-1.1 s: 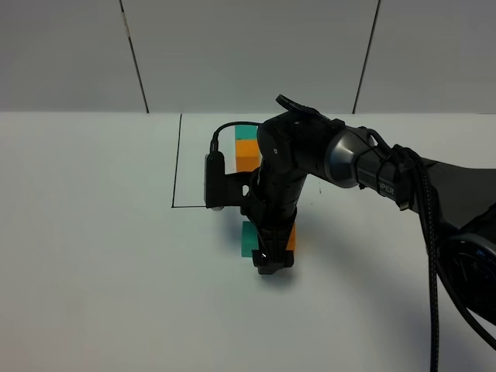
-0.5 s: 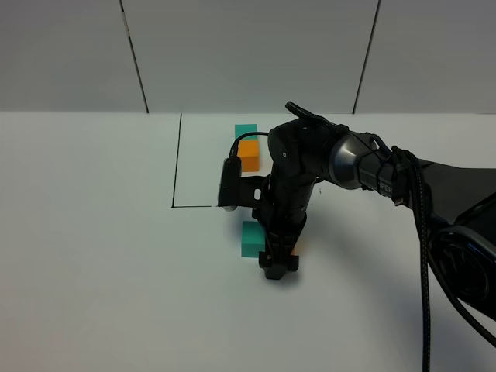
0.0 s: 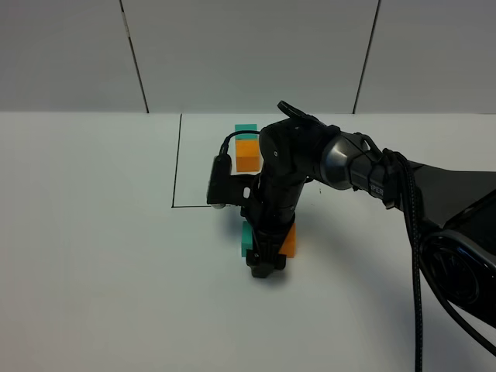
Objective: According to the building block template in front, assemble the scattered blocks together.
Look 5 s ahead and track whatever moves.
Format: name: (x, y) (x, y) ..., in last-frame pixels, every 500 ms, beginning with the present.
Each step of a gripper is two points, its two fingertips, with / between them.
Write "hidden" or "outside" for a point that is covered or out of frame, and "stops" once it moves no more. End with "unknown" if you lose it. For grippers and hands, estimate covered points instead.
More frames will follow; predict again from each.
orange block: (282, 239) (282, 239) (281, 242) (280, 247) (268, 251) (256, 256) (250, 266) stops
black robot gripper: (260, 276)/(263, 221) (260, 274)/(262, 225) (259, 271)/(263, 229) (256, 269)/(265, 232) (247, 258)/(271, 239) (238, 250)/(273, 248) (233, 259)/(266, 259) (237, 263)/(270, 262) (224, 266)/(275, 264) (224, 244)/(291, 246) (237, 205)/(310, 212)

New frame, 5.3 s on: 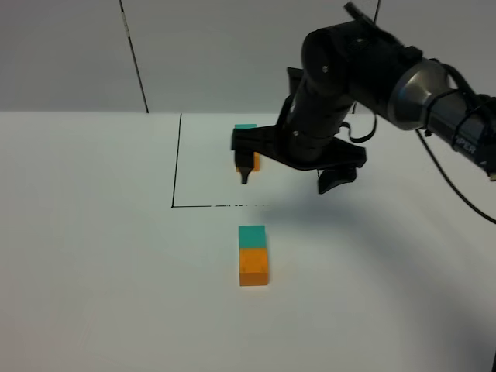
black robot gripper: (244, 183)/(321, 193) (386, 175)/(436, 183) outside outside outside outside outside outside outside outside outside

